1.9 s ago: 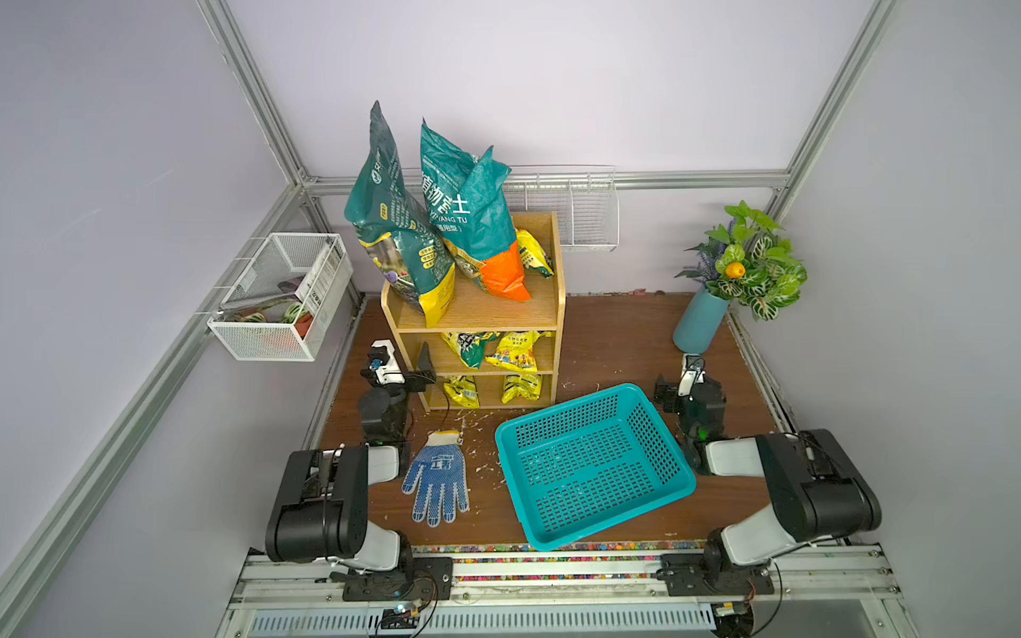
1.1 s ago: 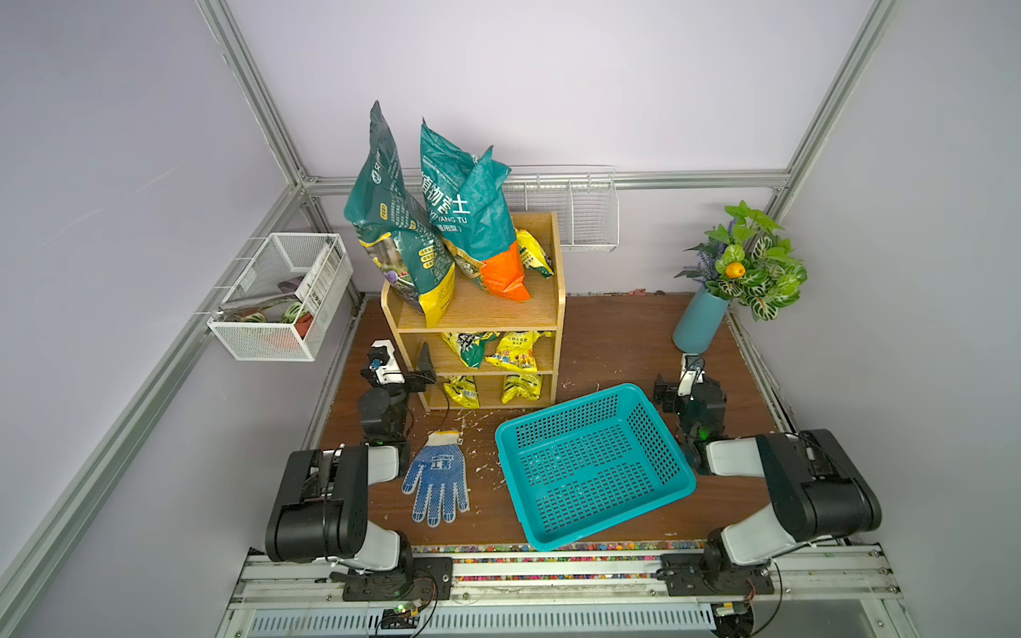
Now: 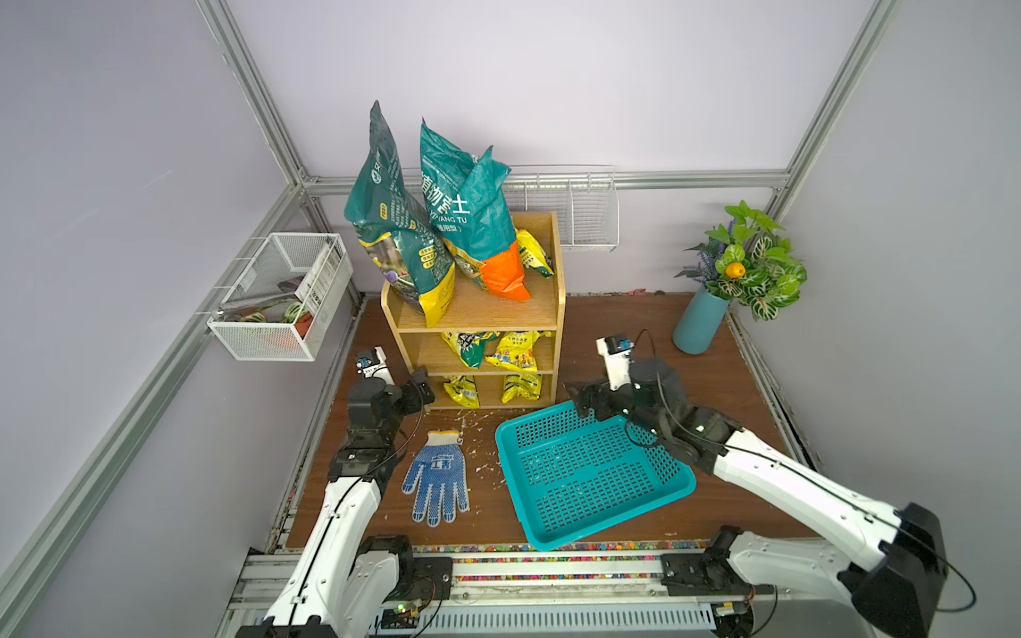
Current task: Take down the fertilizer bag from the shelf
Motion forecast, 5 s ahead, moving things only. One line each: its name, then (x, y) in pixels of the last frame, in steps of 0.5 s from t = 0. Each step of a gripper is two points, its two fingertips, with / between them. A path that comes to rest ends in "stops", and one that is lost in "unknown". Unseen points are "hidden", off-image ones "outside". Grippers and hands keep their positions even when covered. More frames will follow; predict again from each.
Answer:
dark green and yellow soil bag: (399, 228) (399, 228) (399, 228) (400, 228) (400, 228) (400, 228) (403, 233) (412, 252) stops
robot's left gripper: (383, 382)/(425, 369) (397, 386)/(435, 374) (399, 387)/(437, 374) (401, 388)/(438, 375) (401, 388)/(438, 375) (401, 389)/(438, 376) (402, 389)/(439, 376) (405, 389)/(441, 377) (409, 399)/(445, 385) (420, 412)/(460, 397) (426, 414)/(464, 395)
robot's right gripper: (567, 383)/(603, 372) (528, 384)/(562, 378) (508, 373)/(540, 363) (513, 372)/(539, 362) (517, 378)/(537, 365) (533, 373)/(556, 363) (545, 349)/(566, 344) (558, 342)/(568, 340) (552, 341)/(571, 337) (591, 353)/(618, 349) (539, 326)/(578, 304)

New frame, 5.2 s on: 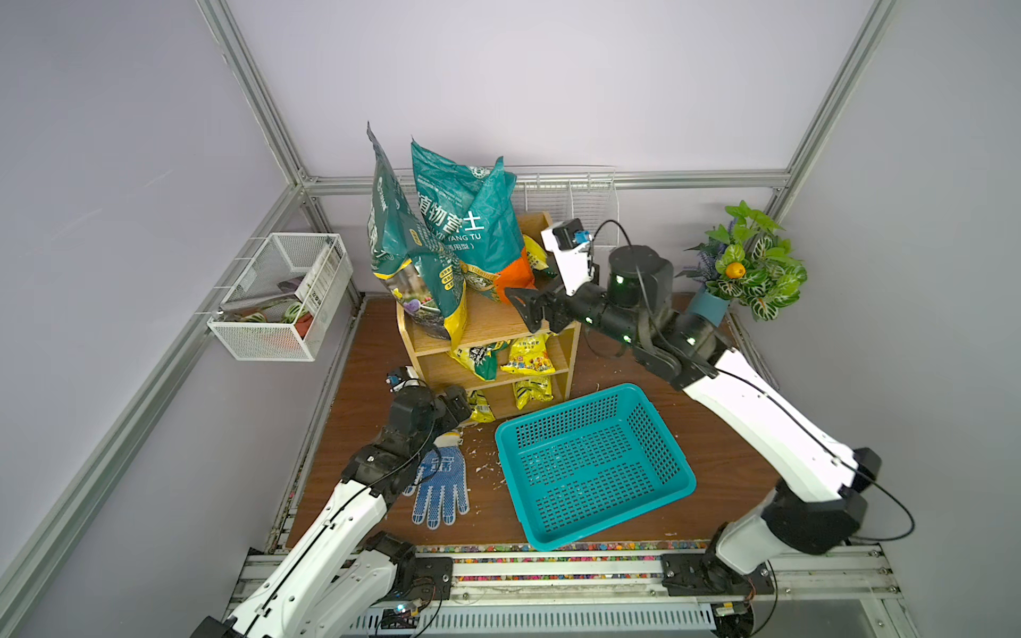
teal and orange soil bag: (474, 225) (470, 221) (468, 217) (466, 211) (464, 214) (463, 208) (478, 189) (552, 171) (653, 220) (658, 313) (643, 385)
robot's left gripper: (430, 411)/(466, 391) (430, 409)/(467, 389) (431, 408)/(467, 388) (431, 406)/(467, 387) (434, 403)/(470, 384) (432, 402)/(469, 384) (431, 384)/(474, 379) (430, 403)/(475, 404) (471, 416)/(507, 425) (502, 413)/(535, 423) (504, 412)/(538, 421)
robot's right gripper: (507, 290)/(547, 262) (475, 254)/(513, 228) (477, 250)/(516, 225) (485, 237)/(488, 236) (490, 241)/(495, 238) (494, 230)/(499, 226) (505, 220)/(510, 216) (572, 199)/(579, 194) (673, 256)/(681, 254) (660, 365)/(667, 364) (644, 402)/(649, 401)

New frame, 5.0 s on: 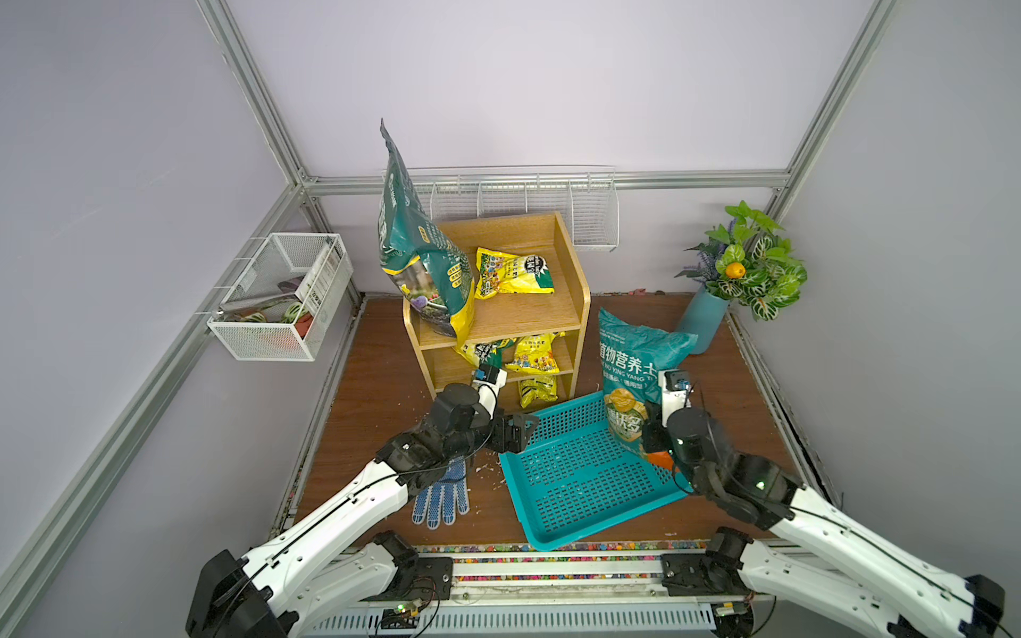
teal and orange soil bag: (643, 384) (642, 388) (665, 389) (682, 394) (680, 394) (656, 400) (630, 409) (613, 418) (618, 416) (646, 409) (667, 420)
teal plastic basket: (594, 464) (592, 456) (611, 442) (624, 437) stops
robot's left gripper: (504, 412)/(538, 421) (501, 412)/(536, 420) (501, 413)/(536, 421) (501, 413)/(536, 420) (500, 411)/(535, 418) (499, 408)/(534, 416) (498, 407)/(534, 416) (515, 413)/(547, 420) (582, 422)/(584, 422) (632, 417)/(633, 418) (670, 424)/(676, 425)
robot's right gripper: (647, 401)/(652, 400) (633, 405)/(638, 405) (667, 405)/(672, 406) (658, 404)/(688, 415) (699, 391)/(737, 412) (650, 331)/(693, 336) (601, 324)/(647, 313) (586, 383)/(627, 370) (628, 369)/(674, 361) (662, 358)/(711, 356) (658, 358)/(707, 355)

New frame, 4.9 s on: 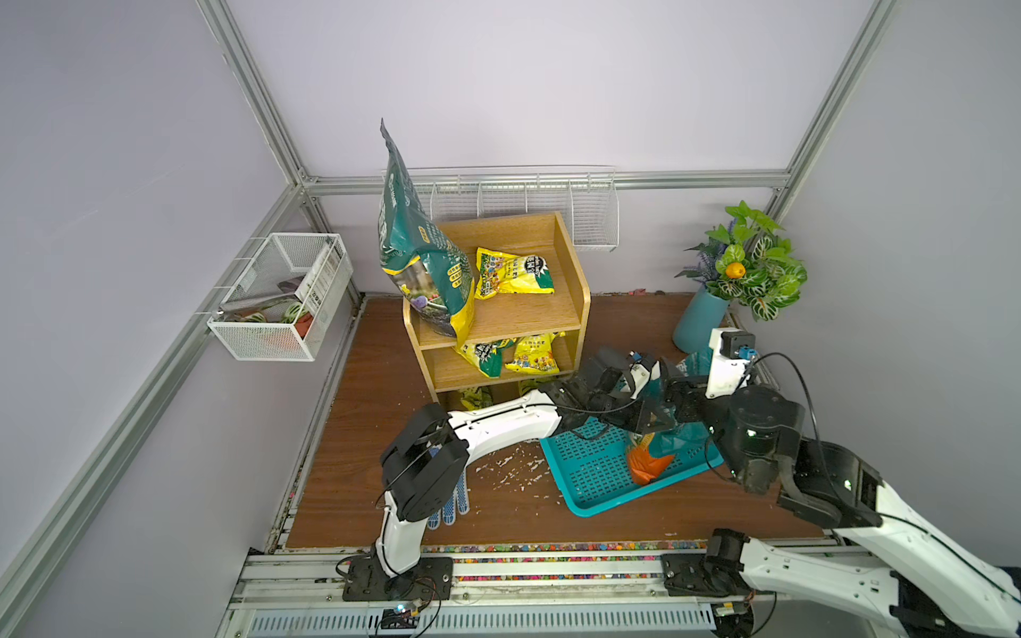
teal and orange soil bag: (664, 418) (681, 429) stops
dark green and yellow soil bag: (423, 249) (423, 249) (423, 249) (423, 249) (421, 247) (434, 262) (479, 292) (585, 354) (612, 402) (607, 389) (605, 396)
robot's left gripper: (672, 426)/(673, 426) (630, 395)/(653, 407) (499, 391)/(539, 407) (468, 412)/(508, 416) (473, 410)/(512, 414) (476, 414)/(514, 419) (482, 416)/(520, 420) (493, 416)/(530, 422) (517, 408)/(551, 417) (522, 407)/(554, 416) (529, 415)/(561, 423)
robot's right gripper: (661, 359)/(711, 356) (629, 338)/(678, 328) (504, 327)/(551, 292) (416, 271)/(467, 229) (407, 244)/(424, 231) (420, 239)/(421, 237) (487, 256)/(488, 254) (600, 333)/(602, 331) (600, 376)/(601, 374) (606, 365)/(608, 364) (613, 401)/(648, 392)

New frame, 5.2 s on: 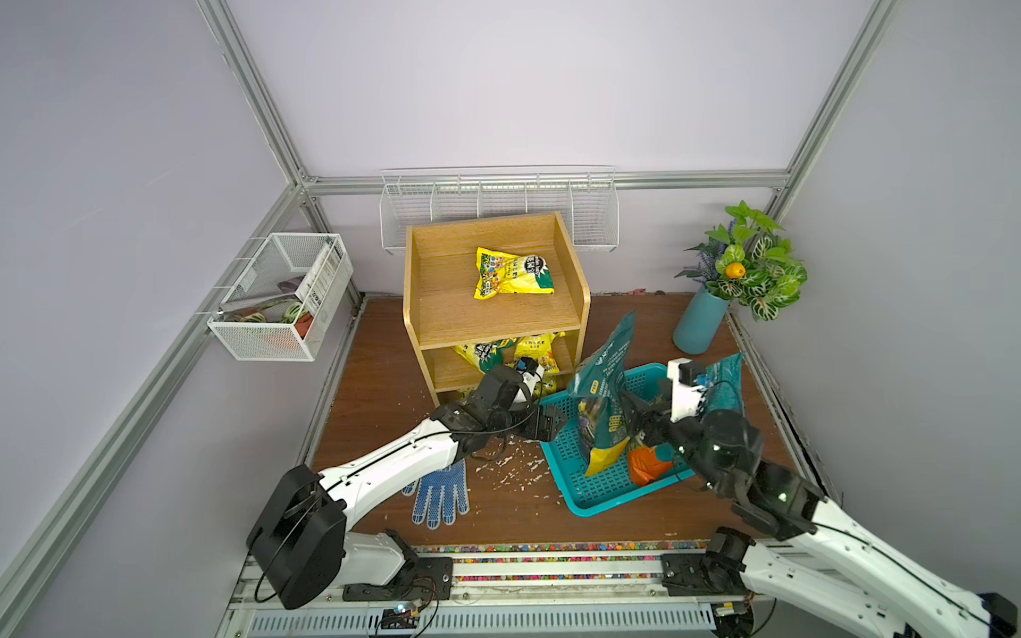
dark green and yellow soil bag: (605, 399) (607, 406) (610, 412) (613, 415) (619, 413) (633, 402) (643, 410) (620, 412) (601, 410) stops
robot's left gripper: (535, 412)/(567, 420) (558, 404)/(588, 413) (571, 409)/(601, 421) (572, 408)/(602, 419) (567, 410)/(597, 422) (549, 425)/(580, 437) (543, 423)/(575, 436) (537, 393)/(572, 409) (522, 388)/(559, 404) (486, 404)/(525, 413) (489, 404)/(527, 411)
robot's right gripper: (620, 391)/(657, 382) (601, 348)/(637, 348) (607, 365)/(642, 374) (617, 379)/(653, 388) (623, 377)/(624, 377) (641, 362)/(642, 362) (669, 389)/(671, 389) (661, 353)/(689, 356) (583, 306)/(611, 301) (524, 282)/(553, 277) (507, 278)/(539, 276)

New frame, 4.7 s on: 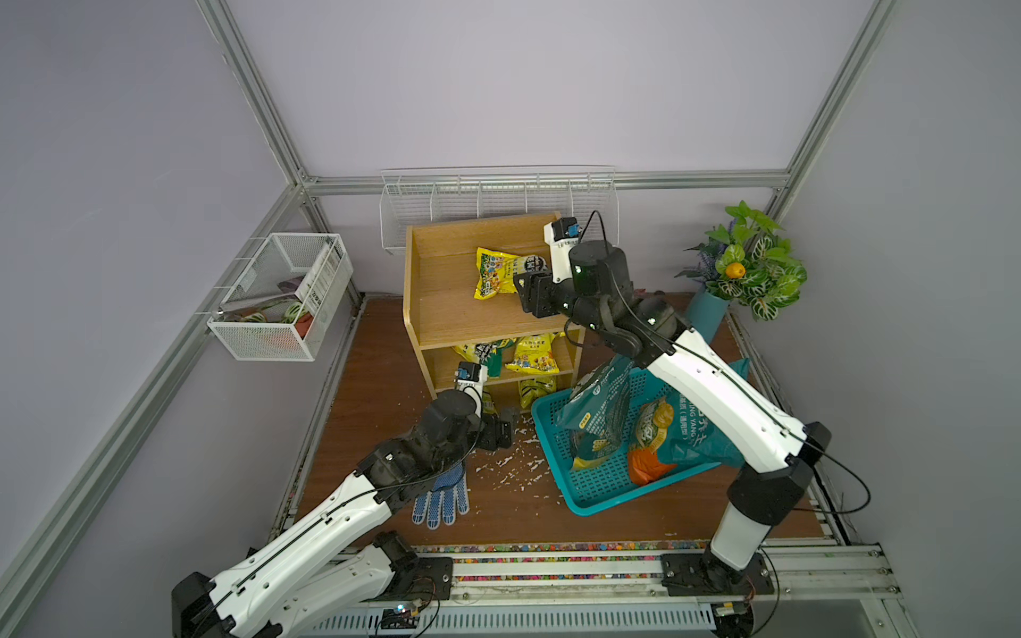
small yellow fertilizer bag: (514, 273) (512, 274) (509, 276) (504, 273) (501, 271) (500, 271) (501, 272) (525, 276) (549, 279) (684, 319) (672, 349)
robot's left gripper: (479, 404)/(518, 410) (492, 403)/(530, 410) (492, 405)/(530, 413) (491, 406)/(528, 414) (491, 406)/(528, 414) (491, 407)/(529, 415) (491, 407)/(528, 415) (490, 410)/(527, 418) (497, 408)/(534, 417) (512, 408)/(547, 418) (516, 410)/(550, 419)
robot's right gripper: (515, 278)/(544, 274) (509, 277)/(542, 276) (521, 278)/(532, 278) (501, 293)/(502, 293) (499, 293)/(526, 290) (509, 289)/(540, 287) (506, 284)/(522, 284) (501, 291)/(504, 291) (582, 304)/(585, 302) (702, 345)/(707, 344) (685, 359)/(690, 359)

